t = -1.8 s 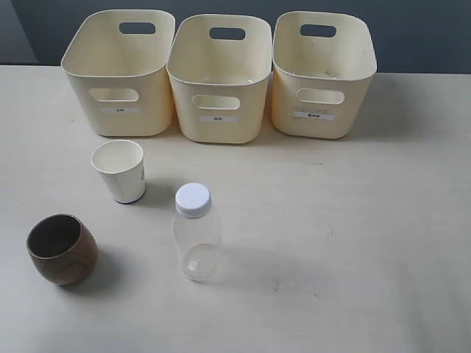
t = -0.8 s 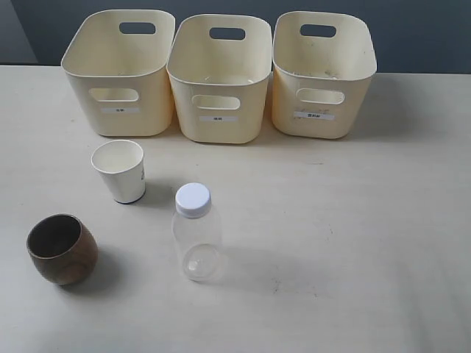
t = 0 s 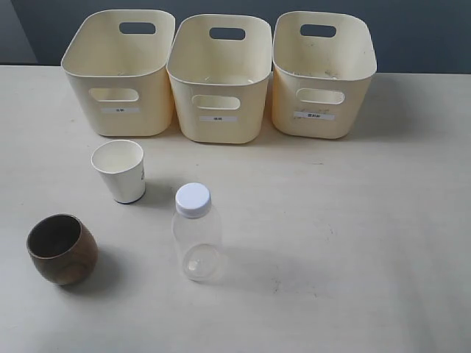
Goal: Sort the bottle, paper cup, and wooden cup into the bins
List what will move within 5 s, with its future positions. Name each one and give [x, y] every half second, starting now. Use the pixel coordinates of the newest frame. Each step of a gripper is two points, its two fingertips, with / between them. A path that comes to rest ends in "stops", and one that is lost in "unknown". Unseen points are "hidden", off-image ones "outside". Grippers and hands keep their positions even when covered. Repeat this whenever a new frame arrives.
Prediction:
black robot gripper: outside outside outside outside outside [425, 147]/[430, 134] [328, 175]/[333, 157] [222, 182]/[222, 168] [177, 191]/[175, 178] [166, 206]/[192, 170] [171, 215]/[199, 178]

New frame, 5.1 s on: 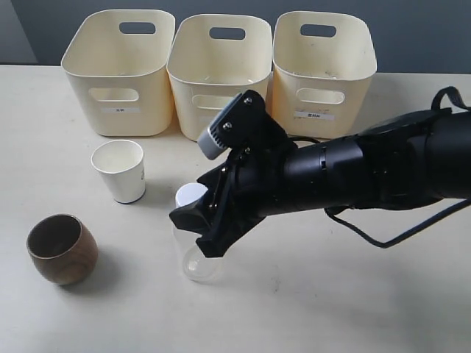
clear plastic bottle with white cap: [197, 232] [197, 232] [205, 210] [249, 141] [325, 84] [346, 18] [336, 28] [325, 39] [315, 53] [306, 76] [306, 81]
black robot gripper: [172, 217]/[199, 180] [167, 213]/[196, 180] [177, 185]/[204, 157] [226, 111]/[254, 90] [280, 72]/[310, 41] [299, 12]/[328, 0] [293, 15]/[319, 6] [288, 18]/[310, 12] [283, 20]/[303, 19] [282, 16]/[300, 26] [261, 12]/[280, 18]

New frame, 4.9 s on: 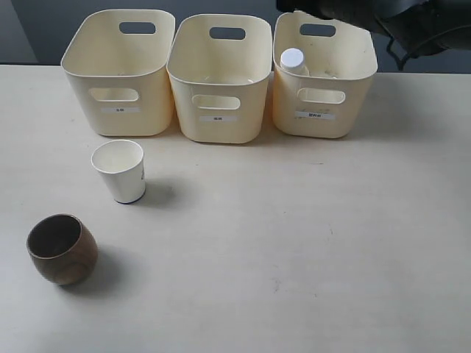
clear plastic bottle with white cap: [303, 79] [315, 90] hidden hidden hidden hidden hidden hidden hidden hidden hidden
black robot gripper: [278, 4]/[296, 6] [193, 48]/[216, 65] [163, 78]/[182, 96] [133, 109]/[147, 127] [113, 128]/[124, 147] [107, 131]/[117, 151] [106, 131]/[117, 151] [108, 128]/[119, 149] [108, 134]/[120, 153] [106, 136]/[118, 155] [103, 131]/[125, 150]

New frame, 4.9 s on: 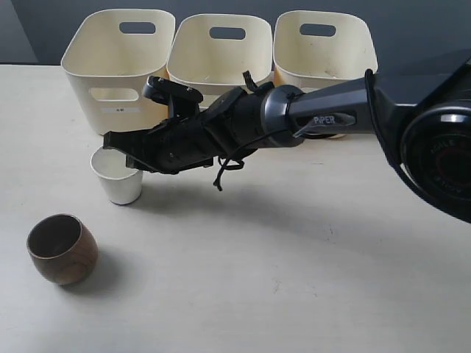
white paper cup: [118, 174] [116, 115] [135, 53] [195, 19] [215, 33] [227, 55] [240, 77] [242, 82] [242, 83] [242, 83] hidden
black robot gripper: [105, 140]/[127, 162] [96, 92]/[116, 105] [110, 35]/[128, 41] [186, 4]/[205, 9] [199, 6]/[220, 16] [198, 15]/[220, 30] [197, 23]/[221, 43] [162, 52]/[190, 72] [118, 87]/[152, 105] [65, 146]/[108, 157] [27, 212]/[76, 217]

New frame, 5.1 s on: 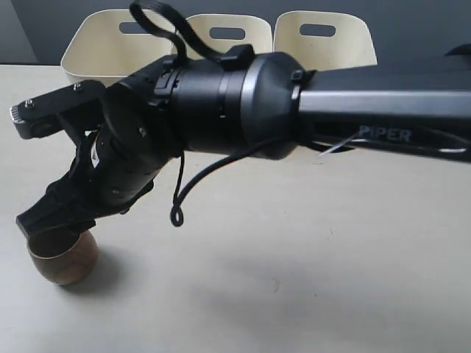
dark brown wooden cup: [63, 249] [63, 249] [63, 249] [59, 254] [54, 261] [59, 234] [71, 171] [84, 101] [96, 32] [111, 49] [126, 67]
black robot gripper: [20, 225]/[71, 229] [12, 236]/[60, 240] [5, 246]/[49, 251] [3, 252]/[41, 257] [6, 255]/[36, 259] [21, 225]/[47, 229] [44, 161]/[67, 167] [67, 89]/[86, 97] [89, 18]/[105, 28] [94, 23]/[116, 36] [100, 28]/[126, 43]

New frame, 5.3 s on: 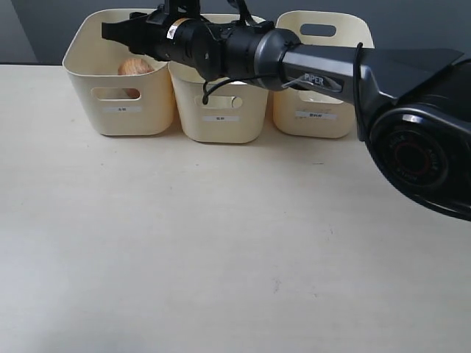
dark brown wooden cup: [135, 78] [144, 76] [152, 74] stops
black robot gripper: [103, 31]/[132, 48] [105, 41]/[134, 59] [105, 9]/[141, 29] [124, 0]/[158, 15] outside outside outside outside outside outside outside

